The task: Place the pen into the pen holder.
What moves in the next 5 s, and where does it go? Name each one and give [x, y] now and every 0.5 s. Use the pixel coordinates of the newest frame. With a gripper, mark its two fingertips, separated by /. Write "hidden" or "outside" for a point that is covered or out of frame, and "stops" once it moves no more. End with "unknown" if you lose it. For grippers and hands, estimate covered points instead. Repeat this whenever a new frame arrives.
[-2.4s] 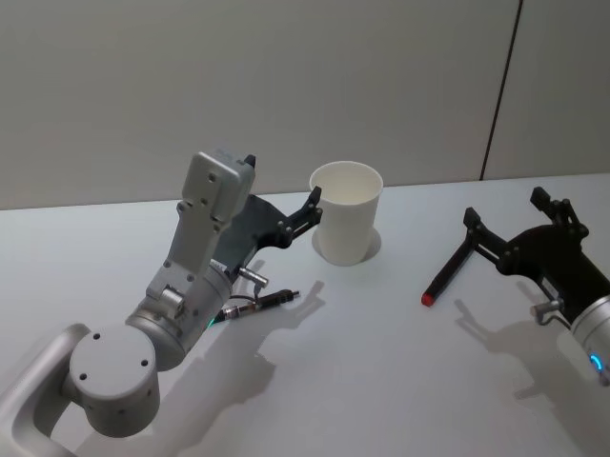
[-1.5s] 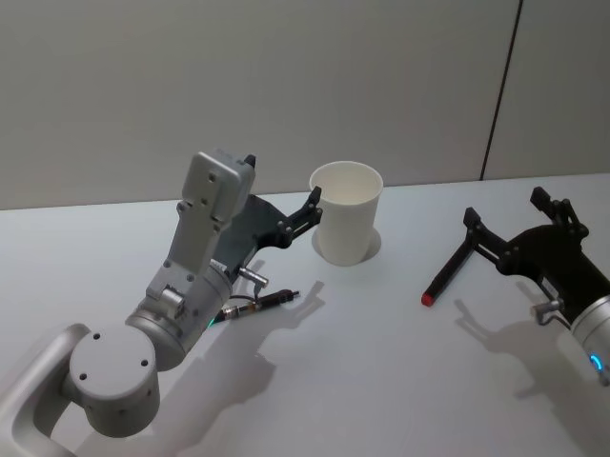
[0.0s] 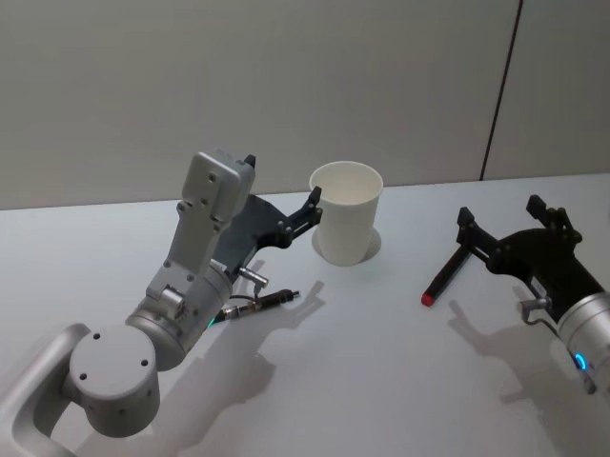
robot's right gripper: [464, 211]/[530, 198] [461, 214]/[527, 202] [447, 223]/[511, 212] [445, 236]/[507, 228] [442, 246]/[503, 240] [438, 248]/[498, 243] [430, 251]/[489, 244] [427, 260]/[486, 254] [421, 260]/[480, 254] [420, 265]/[479, 256] [418, 264]/[477, 253]

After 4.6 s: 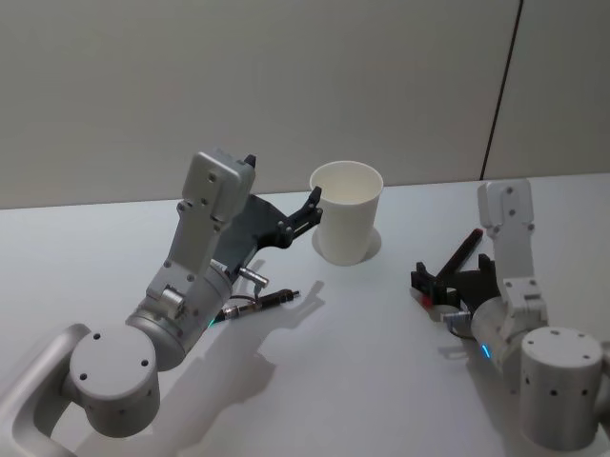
robot's right gripper: [420, 266]/[479, 256] [417, 264]/[476, 253] [416, 263]/[475, 252] [416, 264]/[475, 256] [417, 264]/[476, 259] [421, 264]/[472, 260] [434, 263]/[459, 261] [442, 263]/[452, 262] stops

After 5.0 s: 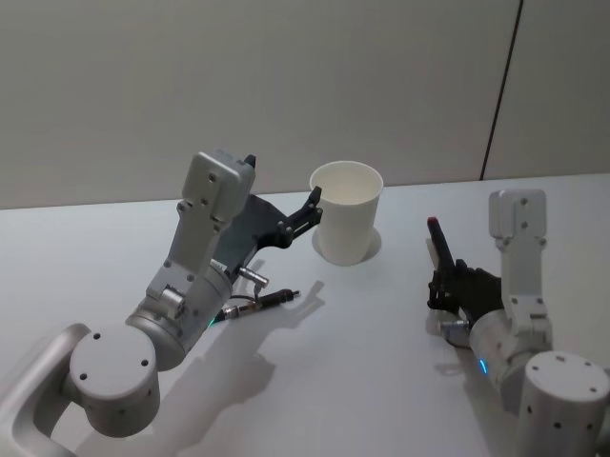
black marker with red ends: [446, 261] [465, 247] [478, 224] [472, 198] [459, 165] [450, 133] [437, 116] [415, 105] [395, 100] [378, 97] [360, 95]
robot's right gripper: [444, 263]/[455, 262] [463, 251]/[476, 250] [475, 232]/[487, 231] [469, 207]/[482, 205] [457, 176]/[470, 174] [450, 147]/[463, 144] [438, 132]/[450, 129] [416, 121]/[428, 117] [396, 118]/[408, 113] [379, 115]/[390, 110] [362, 110]/[374, 106]

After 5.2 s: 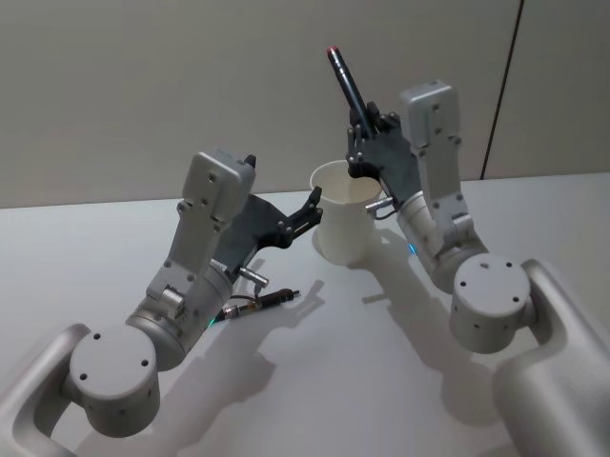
black marker with red ends: [353, 93] [338, 96] [331, 120] [327, 158] [328, 177] [330, 182] stops
robot's right gripper: [354, 110]/[365, 106] [339, 112]/[350, 107] [333, 116]/[343, 111] [326, 120]/[341, 112] [310, 127]/[352, 105] [305, 131]/[362, 102] [345, 130]/[408, 105] [369, 137]/[433, 115] [419, 165]/[484, 145] [454, 192]/[519, 172] [469, 211]/[533, 191]

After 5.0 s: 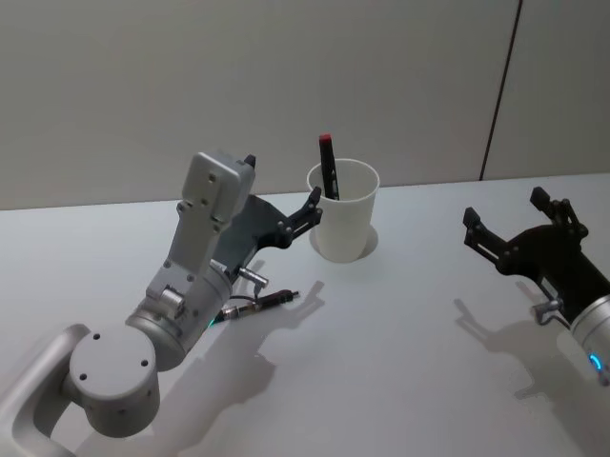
robot's left gripper: [253, 160]/[314, 192] [253, 160]/[314, 192] [253, 163]/[314, 195] [250, 178]/[307, 212] [234, 198]/[289, 233] [231, 221]/[282, 258] [230, 240]/[277, 279] [233, 248]/[275, 288] [233, 257]/[273, 297] [227, 269]/[265, 309] [220, 275]/[257, 315]

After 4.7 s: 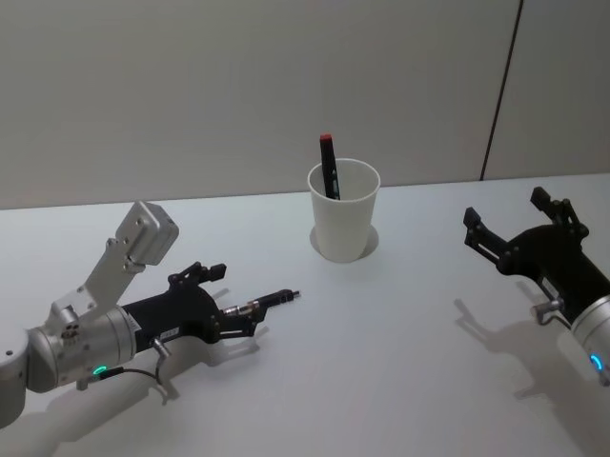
black and silver pen: [240, 311] [240, 311] [240, 311] [240, 311] [240, 311] [240, 311] [240, 311] [239, 311] [238, 296] [229, 268] [208, 233]
robot's left gripper: [224, 271]/[261, 312] [219, 278]/[255, 318] [215, 283]/[251, 323] [215, 287]/[251, 326] [216, 291]/[251, 330] [220, 296]/[249, 328] [227, 305]/[240, 320] [229, 310]/[234, 316] [230, 303]/[235, 308] [221, 268]/[228, 273] [200, 236]/[207, 240]

